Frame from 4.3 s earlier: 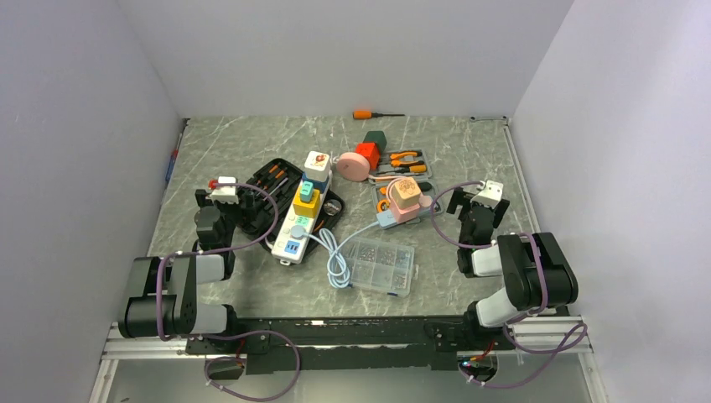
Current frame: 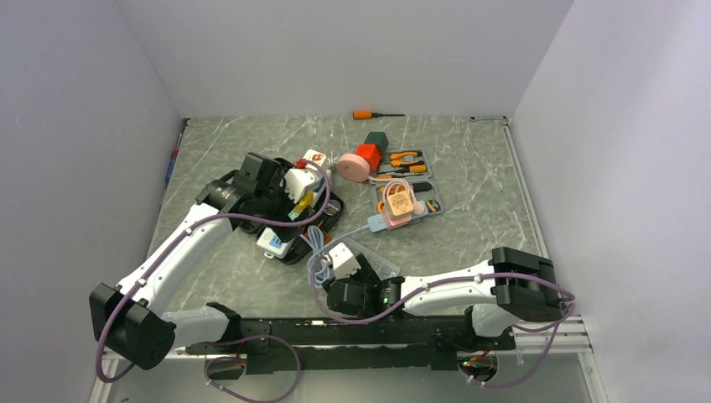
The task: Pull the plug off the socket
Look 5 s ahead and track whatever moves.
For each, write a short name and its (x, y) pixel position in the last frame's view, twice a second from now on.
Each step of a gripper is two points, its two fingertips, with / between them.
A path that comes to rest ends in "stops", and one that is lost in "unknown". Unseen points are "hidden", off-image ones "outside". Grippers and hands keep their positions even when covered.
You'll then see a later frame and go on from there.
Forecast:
clear plastic compartment box: (363, 271) (363, 271) (363, 271) (366, 272) (367, 272) (367, 271) (368, 271) (370, 272) (374, 272) (378, 272) (381, 273)
robot's left gripper: (282, 208)/(301, 233) (298, 218)/(314, 244) (317, 231)/(330, 258) (321, 232)/(333, 258) (323, 236)/(334, 261) (324, 239)/(333, 260) (327, 238)/(333, 254) (327, 242)/(331, 252) stops
robot's right gripper: (340, 290)/(360, 274) (374, 283)/(393, 279) (365, 282)/(390, 277) (391, 279)/(408, 282) (395, 276)/(402, 279) (398, 275)/(398, 275) (407, 278)/(407, 278) (434, 270)/(434, 270) (403, 273)/(417, 279) (399, 276)/(406, 280) (406, 276)/(406, 276)

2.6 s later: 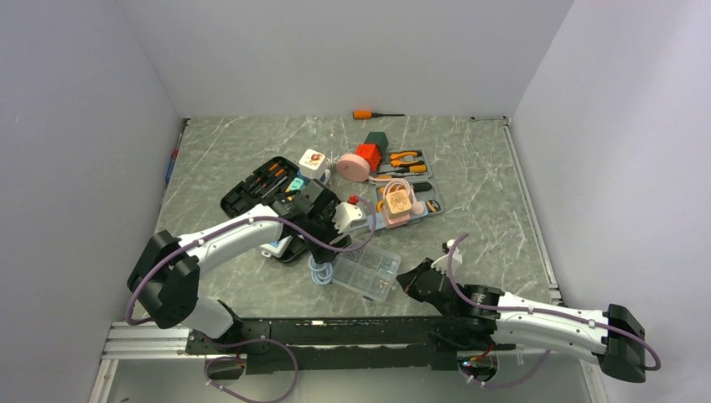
clear plastic compartment box: (367, 271) (368, 271) (371, 272) (374, 272) (378, 273) (382, 273) (385, 273) (389, 274) (393, 274) (396, 275) (401, 275)
robot's left gripper: (324, 239)/(333, 260) (327, 238)/(333, 253) (327, 242)/(331, 252) (327, 242)/(330, 249) (327, 242)/(330, 249) (327, 242)/(329, 249) (325, 242)/(327, 248) (320, 210)/(331, 233) (282, 199)/(300, 222) (275, 201)/(294, 223) (275, 200)/(295, 222)
robot's right gripper: (399, 276)/(399, 276) (409, 278)/(409, 278) (435, 268)/(435, 268) (402, 273)/(415, 279) (399, 276)/(405, 280) (408, 276)/(409, 276) (443, 274)/(443, 275) (408, 251)/(408, 251) (327, 264)/(327, 263) (352, 265)/(352, 265) (393, 264)/(393, 264)

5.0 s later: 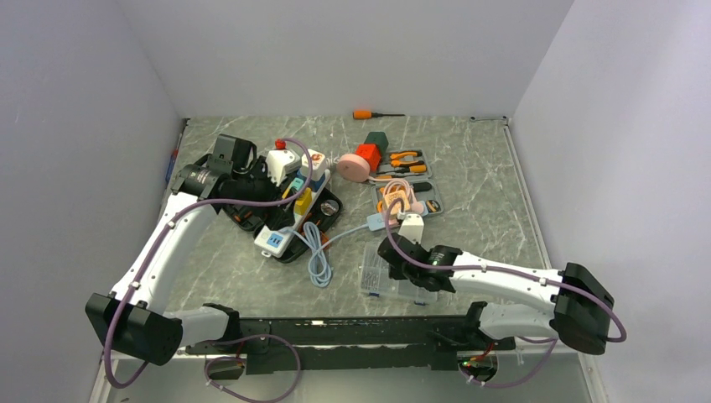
clear plastic compartment box: (400, 275) (415, 270) (430, 265) (445, 260) (460, 255) (475, 250) (490, 245) (505, 240) stops
robot's left gripper: (275, 200)/(295, 222) (274, 200)/(294, 222) (273, 199)/(293, 222) (273, 200)/(293, 223) (273, 201)/(293, 223) (273, 201)/(293, 223) (271, 204)/(291, 226) (248, 201)/(272, 216) (228, 214)/(254, 224) (222, 215)/(248, 224) (223, 218)/(250, 227)
robot's right gripper: (393, 264)/(393, 264) (341, 272)/(341, 272) (371, 279)/(371, 279) (420, 253)/(420, 253) (409, 252)/(409, 252) (438, 245)/(438, 245) (466, 232)/(466, 233) (401, 190)/(421, 196) (306, 228)/(338, 216) (297, 245)/(322, 229) (303, 237)/(310, 231)

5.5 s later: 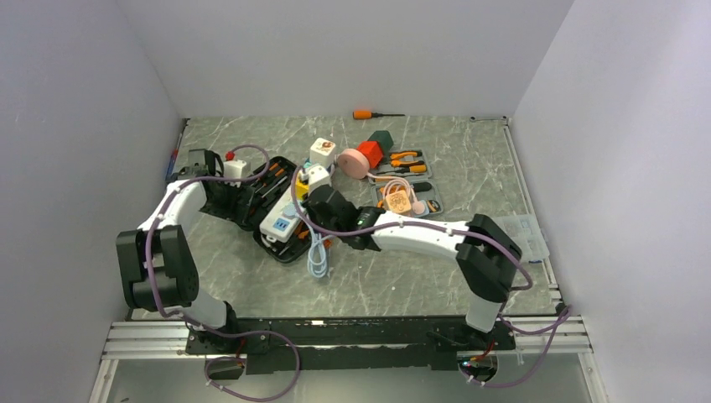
black tool case: (281, 209) (281, 209) (280, 209) (274, 211) (267, 213) (261, 215) (254, 217) (248, 218) (241, 220) (235, 222) (228, 224)
white power strip with cube adapters: (299, 196) (297, 199) (296, 202) (297, 203) (298, 205) (300, 206) (301, 208) (302, 209) (304, 211) stops
coiled light blue cable: (317, 247) (315, 250) (315, 253) (317, 254) (319, 255) (321, 256) (322, 257) (324, 259) (326, 260) stops
robot's left gripper: (221, 214)/(248, 222) (239, 212)/(265, 223) (232, 215)/(258, 223) (232, 216)/(258, 223) (232, 216)/(259, 224) (236, 214)/(261, 225) (218, 212)/(245, 222) (163, 241)/(194, 251) (151, 246)/(183, 254) (186, 210)/(216, 223) (255, 175)/(279, 195)
robot's right gripper: (310, 214)/(312, 213) (307, 222)/(326, 213) (301, 240)/(326, 224) (306, 231)/(310, 229) (308, 225)/(311, 224) (320, 227)/(323, 226) (322, 233)/(325, 232) (325, 238)/(328, 237) (326, 247)/(329, 245) (308, 243)/(329, 232) (387, 145)/(409, 147)

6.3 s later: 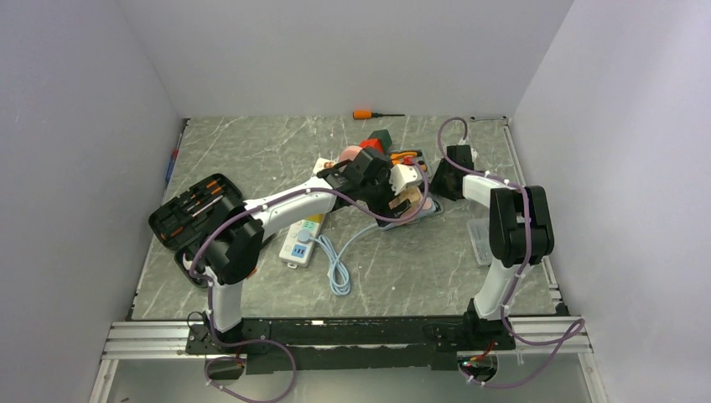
grey tray of orange tools: (408, 185) (414, 181) (419, 178) (425, 174) (431, 170) (437, 167) (443, 163) (449, 160) (455, 156) (461, 153) (467, 149)
robot's left gripper: (387, 193)/(398, 220) (393, 201)/(404, 228) (403, 197)/(411, 217) (392, 192)/(400, 211) (377, 184)/(386, 204) (379, 197)/(387, 217) (384, 207)/(392, 227) (386, 207)/(396, 233) (356, 190)/(367, 219) (267, 184)/(289, 206) (243, 221)/(267, 242)
robot's right gripper: (432, 189)/(442, 194) (432, 189)/(439, 192) (433, 190)/(438, 192) (436, 187)/(441, 189) (472, 183)/(476, 185) (479, 174)/(494, 183) (440, 196)/(445, 199) (443, 183)/(447, 185) (432, 168)/(444, 175) (364, 187)/(396, 190) (319, 263)/(348, 245)

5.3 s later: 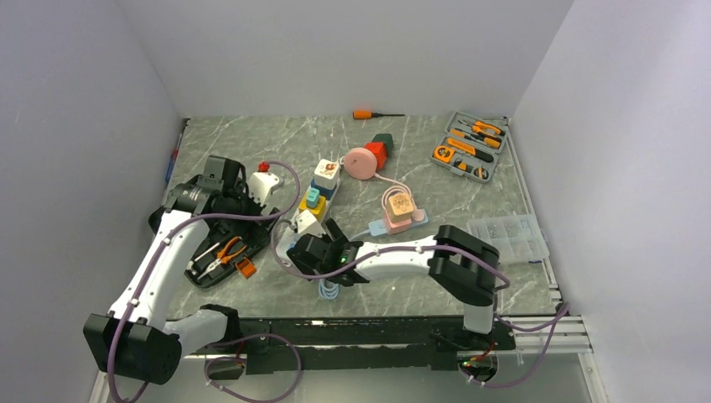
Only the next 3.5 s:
white power strip with cube adapters: (310, 218) (310, 218) (324, 226) (321, 226) (324, 226) (322, 219) stops
coiled light blue cable: (329, 269) (329, 269) (358, 276) (357, 275) (356, 273) (353, 268) stops
robot's left gripper: (244, 220)/(267, 241) (241, 222)/(265, 244) (248, 223)/(271, 244) (247, 221)/(268, 247) (281, 229)/(286, 265) (299, 249)/(296, 283) (301, 241)/(300, 270) (306, 240)/(303, 258)
robot's right gripper: (309, 261)/(335, 241) (317, 246)/(330, 237) (334, 257)/(348, 249) (331, 257)/(342, 249) (332, 254)/(335, 252) (328, 248)/(331, 246) stops

